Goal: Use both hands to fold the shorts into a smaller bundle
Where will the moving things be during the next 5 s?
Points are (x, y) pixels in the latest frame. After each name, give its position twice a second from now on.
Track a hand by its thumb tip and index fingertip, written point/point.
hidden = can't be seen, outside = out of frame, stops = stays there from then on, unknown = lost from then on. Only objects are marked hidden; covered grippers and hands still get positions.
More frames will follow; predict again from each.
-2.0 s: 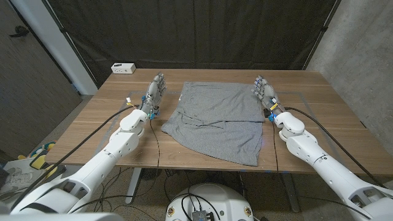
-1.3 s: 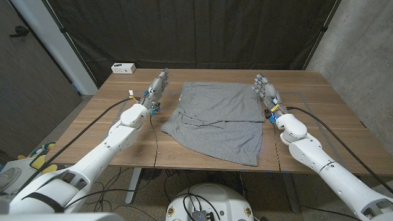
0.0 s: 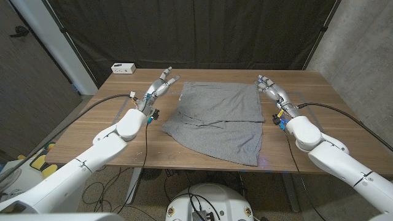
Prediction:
left robot hand: (179, 77)/(171, 68) (181, 81)/(173, 68) (183, 86)/(173, 71) (181, 91)/(172, 74) (180, 95)/(171, 77) (177, 101)/(169, 80) (176, 106)/(168, 86) (173, 112)/(168, 93) (169, 118)/(168, 100) (167, 123)/(168, 106) (165, 127)/(166, 109)
right robot hand: (255, 83)/(260, 76) (253, 88)/(259, 79) (252, 94)/(259, 83) (252, 100)/(259, 88) (251, 107)/(258, 93) (251, 114)/(257, 99) (250, 121)/(257, 105) (249, 128)/(254, 112) (247, 135)/(251, 119) (245, 141)/(249, 125) (244, 147)/(249, 131)

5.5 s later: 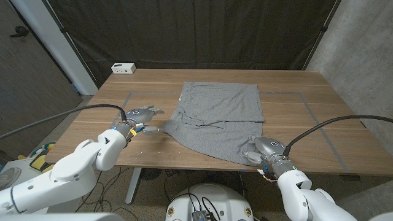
left robot hand: (163, 130)/(164, 112) (159, 131)/(163, 112) (157, 131)/(164, 113) (161, 132)/(168, 114) (165, 129)/(170, 117) (168, 126)/(172, 120) (169, 125)/(172, 120) (170, 127)/(173, 118) (173, 133)/(177, 117) (172, 131)/(178, 121) (167, 125)/(173, 113)
right robot hand: (243, 153)/(249, 138) (244, 157)/(248, 140) (245, 159)/(247, 142) (246, 160)/(247, 144) (247, 159)/(248, 146) (248, 158)/(249, 146) (251, 153)/(251, 144) (252, 151)/(251, 142) stops

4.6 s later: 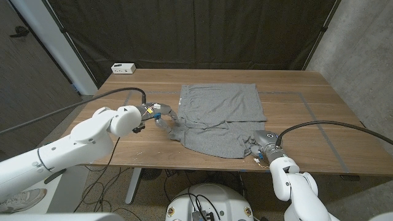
grey shorts: (219, 120) (219, 120) (219, 120) (219, 120) (219, 120) (219, 120) (219, 119) (217, 114) (215, 111) (214, 110) (212, 108)
left robot hand: (171, 131)/(178, 122) (167, 124)/(172, 111) (170, 127)/(175, 116) (174, 130)/(178, 122) (177, 132)/(180, 127) (176, 131)/(180, 127) (173, 127)/(176, 123) (166, 122)/(170, 117) (158, 114)/(162, 109) (152, 106)/(156, 102) (149, 101)/(153, 97)
right robot hand: (251, 149)/(251, 141) (251, 149)/(250, 141) (251, 148)/(250, 141) (251, 148)/(250, 141) (251, 148)/(251, 141) (251, 148)/(251, 140) (253, 144)/(253, 136) (258, 137)/(257, 129) (261, 129)/(261, 121) (262, 121)/(262, 113) (260, 113)/(260, 106)

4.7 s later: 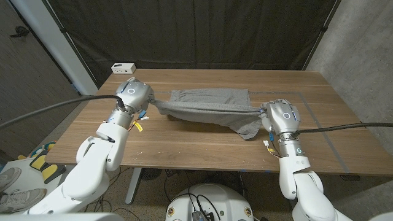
grey shorts: (213, 109) (210, 107) (207, 106) (204, 104) (204, 101) (201, 98) (202, 96) (202, 95) (204, 97) (206, 100) (208, 102)
left robot hand: (150, 103)/(154, 100) (148, 98)/(153, 95) (147, 94)/(151, 89) (146, 89)/(150, 84) (149, 85)/(153, 81) (151, 82)/(155, 77) (154, 80)/(157, 75) (156, 79)/(158, 74) (158, 79)/(159, 72) (161, 80)/(157, 69) (162, 81)/(156, 67)
right robot hand: (262, 118)/(262, 110) (259, 110)/(258, 102) (255, 101)/(255, 94) (252, 93)/(251, 87) (249, 88)/(249, 82) (247, 83)/(247, 77) (245, 81)/(245, 76) (244, 80)/(243, 75) (243, 80)/(242, 73) (240, 80)/(242, 70) (237, 80)/(241, 69)

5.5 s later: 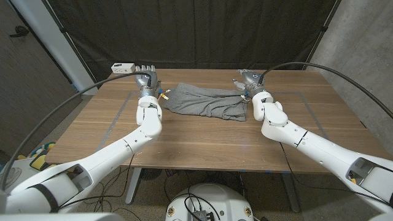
left robot hand: (160, 81)/(153, 66) (165, 80)/(152, 68) (169, 82)/(154, 71) (172, 90)/(159, 76) (171, 101)/(162, 81) (169, 107)/(165, 85) (168, 104)/(167, 88) (168, 100)/(170, 90) (170, 102)/(174, 93) (171, 103)/(175, 97) (172, 103)/(176, 97)
right robot hand: (233, 80)/(238, 70) (230, 81)/(235, 72) (228, 85)/(233, 77) (225, 92)/(229, 83) (224, 101)/(227, 90) (222, 105)/(224, 95) (222, 109)/(223, 99) (222, 111)/(222, 103) (222, 114)/(221, 106) stops

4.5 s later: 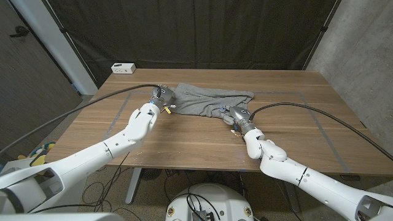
grey shorts: (208, 102) (208, 102) (209, 102) (211, 101) (213, 101) (215, 101) (217, 101) (219, 101) (220, 100) (222, 99) (225, 99)
left robot hand: (171, 103)/(175, 97) (172, 103)/(176, 97) (173, 103)/(177, 97) (176, 100)/(180, 95) (181, 97)/(185, 91) (185, 94)/(190, 88) (188, 90)/(193, 85) (190, 87)/(197, 82) (195, 83)/(202, 78) (204, 79)/(211, 74) (213, 80)/(221, 76)

